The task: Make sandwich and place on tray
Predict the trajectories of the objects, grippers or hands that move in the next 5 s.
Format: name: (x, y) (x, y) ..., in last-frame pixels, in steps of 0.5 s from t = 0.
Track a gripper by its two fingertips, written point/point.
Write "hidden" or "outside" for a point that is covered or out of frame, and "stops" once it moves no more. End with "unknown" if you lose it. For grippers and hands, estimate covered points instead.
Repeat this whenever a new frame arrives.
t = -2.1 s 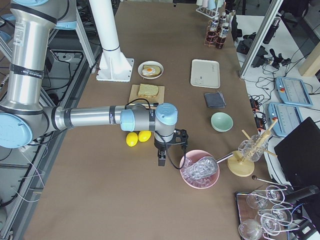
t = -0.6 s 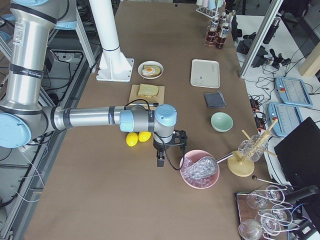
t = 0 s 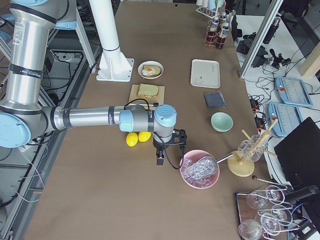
robot's left gripper: (177, 1)/(176, 5) outside/(178, 4) outside/(183, 1) outside (194, 5)/(191, 8) (187, 17)/(186, 20) (178, 34)/(177, 36) (167, 46)/(167, 49) (162, 51)/(161, 53) stops
robot's right gripper: (159, 146)/(159, 163) (159, 150)/(159, 166) (166, 147)/(166, 164) (177, 137)/(181, 153) (178, 126)/(181, 142) (176, 116)/(177, 132) (168, 107)/(167, 122) (160, 98)/(158, 111) (148, 96)/(146, 108) (141, 91)/(139, 100) (142, 91)/(141, 98)

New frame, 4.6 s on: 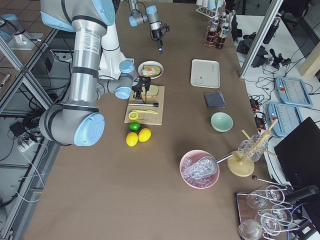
plain bread slice: (149, 91) (149, 91) (149, 91) (150, 87) (152, 81) (154, 75) (153, 68) stops
robot's right gripper: (141, 92)/(140, 99) (142, 91)/(141, 97) (141, 92)/(140, 97) (140, 93)/(140, 94) (143, 84)/(143, 85) (145, 72)/(145, 73) (144, 66)/(144, 66) (143, 64)/(143, 65) (144, 66)/(144, 66) (145, 68)/(145, 69) (149, 67)/(149, 75)

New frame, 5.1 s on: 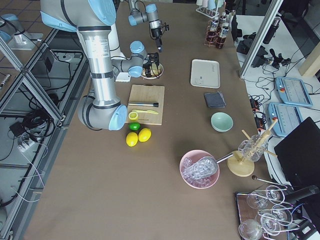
plain bread slice: (151, 67) (151, 67) (151, 67) (151, 67) (151, 67) (151, 67) (151, 67) (154, 67) (158, 66) (162, 65) (177, 64)
round white plate: (150, 70) (150, 70) (150, 70) (150, 70) (150, 70) (150, 70) (150, 70) (154, 69) (158, 68) (162, 67) (177, 66)
bread slice with fried egg: (151, 71) (151, 71) (151, 71) (151, 71) (151, 71) (151, 71) (151, 71) (154, 70) (158, 69) (162, 68) (177, 67)
robot's left gripper: (161, 50)/(160, 52) (161, 51)/(159, 53) (157, 53)/(156, 55) (157, 54)/(155, 56) (156, 55)/(155, 58) (152, 59)/(151, 61) (151, 61)/(150, 63) (151, 63)/(150, 63) (152, 62)/(152, 62) (160, 60)/(160, 60) (175, 59)/(175, 59)
robot's right gripper: (150, 67)/(151, 76) (169, 77)/(169, 88) (184, 96)/(187, 106) (182, 125)/(188, 138) (168, 147)/(173, 163) (167, 149)/(171, 165) (166, 150)/(171, 166) (166, 150)/(170, 167) (165, 151)/(169, 168) (164, 153)/(167, 169) (160, 160)/(163, 177)

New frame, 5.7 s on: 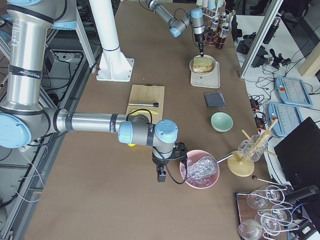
plain bread slice: (202, 62) (204, 65) (206, 68) stops
round white plate: (202, 65) (204, 68) (205, 70) stops
bread slice with fried egg: (202, 66) (204, 69) (205, 71) stops
robot's left gripper: (201, 57)/(201, 57) (207, 59)/(207, 59) (204, 63)/(204, 63) (208, 57)/(208, 60) (203, 43)/(203, 47) (196, 25)/(194, 28) (194, 9)/(191, 12) outside/(189, 1) outside outside outside

